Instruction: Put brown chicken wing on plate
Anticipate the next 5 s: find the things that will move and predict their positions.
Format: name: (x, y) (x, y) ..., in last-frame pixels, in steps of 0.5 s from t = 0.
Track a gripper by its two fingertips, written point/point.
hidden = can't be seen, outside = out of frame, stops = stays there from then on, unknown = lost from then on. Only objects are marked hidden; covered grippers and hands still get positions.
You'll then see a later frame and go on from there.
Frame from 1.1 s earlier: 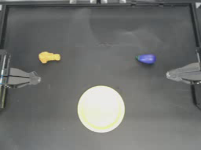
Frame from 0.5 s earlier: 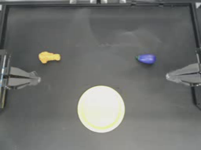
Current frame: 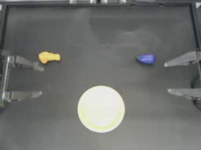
brown chicken wing: (49, 57) (49, 57) (49, 57) (49, 57) (49, 57) (48, 57) (49, 56) (68, 66) (87, 90) (97, 105) (100, 106)
left gripper: (43, 70)/(42, 93) (39, 52)/(41, 74) (38, 41)/(42, 60) (44, 46)/(47, 63) (48, 49)/(51, 64) (48, 51)/(50, 62) (49, 51)/(51, 61) (68, 61)/(67, 72) (87, 83)/(83, 94) (97, 99)/(92, 109) (100, 100)/(95, 111)

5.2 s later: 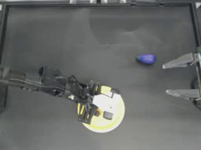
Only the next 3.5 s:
left gripper: (101, 101)/(97, 112) (104, 97)/(97, 118) (106, 96)/(99, 117) (102, 92)/(96, 112) (96, 86)/(91, 106) (89, 79)/(86, 97) (80, 75)/(78, 94) (66, 69)/(65, 89)

